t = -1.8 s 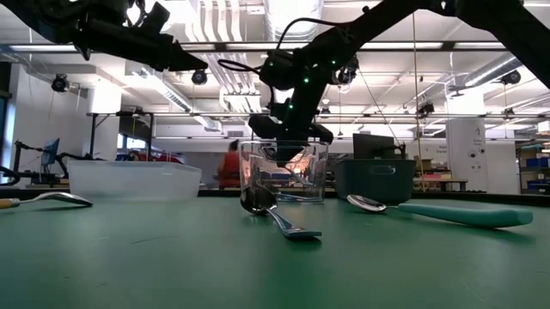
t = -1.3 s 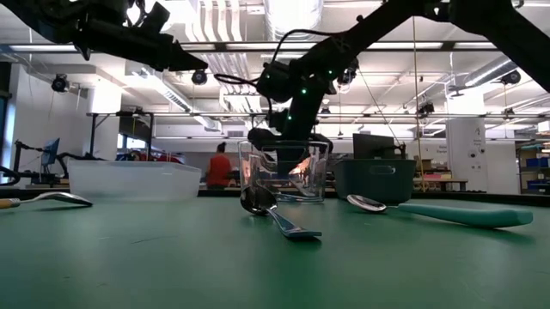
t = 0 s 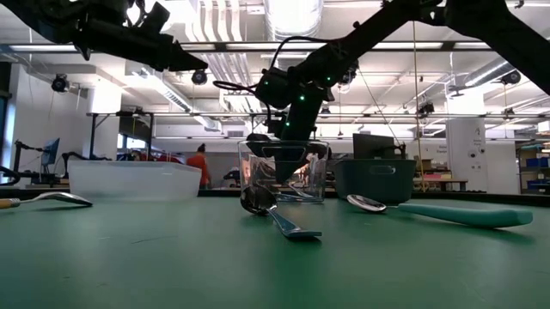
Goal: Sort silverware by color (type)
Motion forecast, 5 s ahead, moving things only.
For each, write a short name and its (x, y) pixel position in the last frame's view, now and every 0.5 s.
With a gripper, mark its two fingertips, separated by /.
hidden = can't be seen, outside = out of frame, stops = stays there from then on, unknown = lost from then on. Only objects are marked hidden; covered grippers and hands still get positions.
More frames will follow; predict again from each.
robot's left gripper: (205, 66)/(206, 66) (205, 66)/(206, 66) (205, 66)/(206, 66) (208, 59)/(209, 56) (208, 59)/(207, 53) (148, 102)/(149, 93) (48, 161)/(49, 157) (23, 195)/(26, 195) (28, 196)/(33, 199) (27, 205)/(30, 210) (29, 206)/(31, 209)
robot's right gripper: (278, 182)/(279, 182) (277, 182)/(280, 182) (273, 174)/(281, 174) (262, 121)/(268, 122) (262, 78)/(267, 80) (261, 79)/(264, 81) (262, 76)/(265, 78) (263, 77)/(266, 78) (263, 77)/(266, 78) (264, 78)/(267, 79) (267, 80)/(269, 81)

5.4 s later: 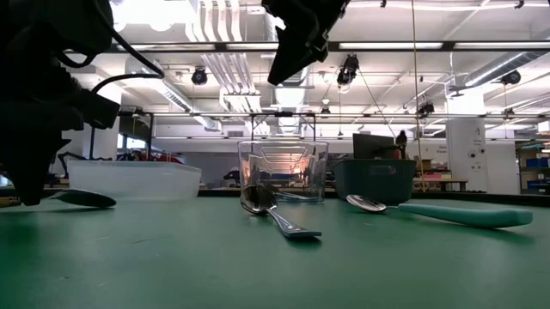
wooden-handled spoon: (48, 199) (74, 198) (80, 202) (81, 204) (81, 204) (81, 204) (84, 196) (88, 186) (122, 127) (163, 56) (179, 53)
robot's left gripper: (32, 202)/(33, 202) (99, 139)/(99, 139) (111, 114)/(111, 114) (104, 169)/(102, 168) (100, 188)/(94, 189) (96, 207)/(92, 208) (92, 211)/(91, 211) (100, 194)/(100, 195) (148, 113)/(148, 114) (176, 54)/(177, 54) (191, 44)/(192, 44)
robot's right gripper: (271, 82)/(273, 84) (271, 80)/(272, 81) (280, 69)/(282, 71) (289, 84)/(290, 85) (289, 84)/(290, 85) (286, 82)/(288, 84) (286, 82)/(287, 83) (278, 85)/(280, 87) (246, 71)/(250, 80) (213, 31)/(223, 50) (216, 29)/(227, 48)

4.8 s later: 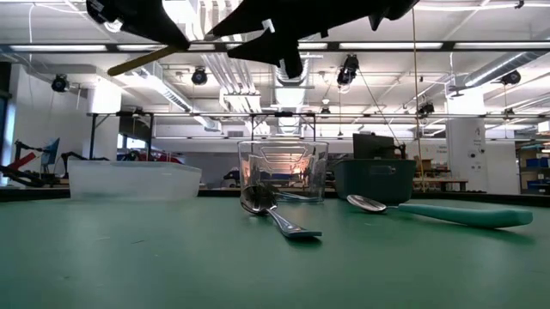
wooden-handled spoon: (174, 52) (185, 55) (191, 53) (231, 94) (263, 125) (258, 108) (254, 91) (255, 91) (255, 86) (256, 69) (256, 51)
robot's left gripper: (184, 46)/(186, 46) (198, 49)/(199, 50) (202, 42)/(204, 42) (197, 40)/(203, 41) (193, 8)/outside (216, 54)/(214, 43) (242, 89)/(244, 78) (270, 96)/(271, 87) (270, 95)/(270, 95) (270, 79)/(270, 78) (271, 51)/(272, 50)
robot's right gripper: (216, 33)/(228, 52) (215, 22)/(226, 39) (221, 31)/(221, 32) (225, 49)/(225, 50) (261, 82)/(262, 82) (252, 58)/(252, 58) (253, 51)/(253, 51) (253, 51)/(253, 51) (253, 49)/(254, 50) (256, 16)/(261, 24) outside/(267, 9)

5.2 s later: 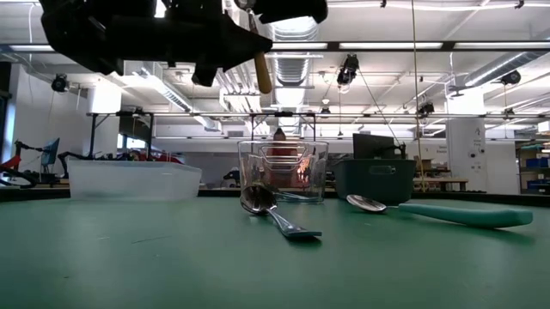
wooden-handled spoon: (256, 45) (256, 42) (263, 41) (277, 44) (301, 60) (325, 76) (353, 104) (366, 142) (368, 158) (370, 163) (370, 165)
robot's left gripper: (269, 45)/(270, 44) (268, 42)/(269, 41) (267, 45)/(270, 38) (251, 36)/(257, 29) (198, 23)/(204, 19) (183, 25)/(189, 21) (182, 27)/(188, 24) stops
robot's right gripper: (255, 13)/(261, 21) (237, 25)/(242, 29) (242, 28)/(242, 29) (261, 35)/(262, 36) (279, 41)/(279, 42) (312, 78)/(313, 79) (340, 108)/(340, 108) (354, 146)/(355, 147) (355, 162)/(356, 163) (353, 170)/(354, 170) (354, 173)/(355, 174)

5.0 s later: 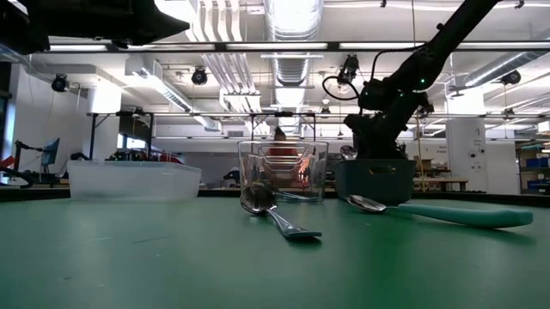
robot's right gripper: (354, 173)/(355, 174) (354, 173)/(355, 174) (352, 172)/(354, 173) (352, 172)/(354, 173) (350, 170)/(355, 174) (348, 158)/(355, 163) (335, 121)/(341, 128) (320, 97)/(326, 107) (311, 92)/(319, 105) (310, 108)/(321, 119) (331, 131)/(343, 138)

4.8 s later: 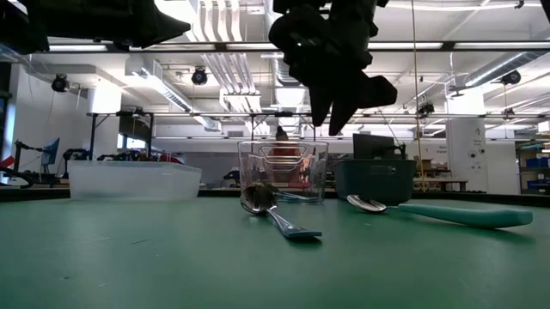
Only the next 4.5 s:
teal-handled spoon: (443, 212) (443, 212) (443, 212) (443, 212) (446, 212) (439, 200) (388, 142) (308, 96) (259, 70) (256, 73)
robot's left gripper: (183, 31)/(189, 27) (182, 30)/(189, 26) (182, 30)/(189, 26) (182, 30)/(189, 27) (182, 30)/(189, 27) (183, 30)/(189, 27) (187, 21)/(191, 15) (192, 13)/(193, 5) (214, 27)/(216, 20) (240, 36)/(246, 28)
robot's right gripper: (319, 125)/(331, 133) (363, 138)/(376, 144) (394, 167)/(411, 170) (401, 199)/(421, 200) (409, 219)/(420, 220) (415, 216)/(419, 217) (358, 141)/(360, 143) (270, 101)/(272, 102) (247, 60)/(249, 61) (246, 68)/(249, 69)

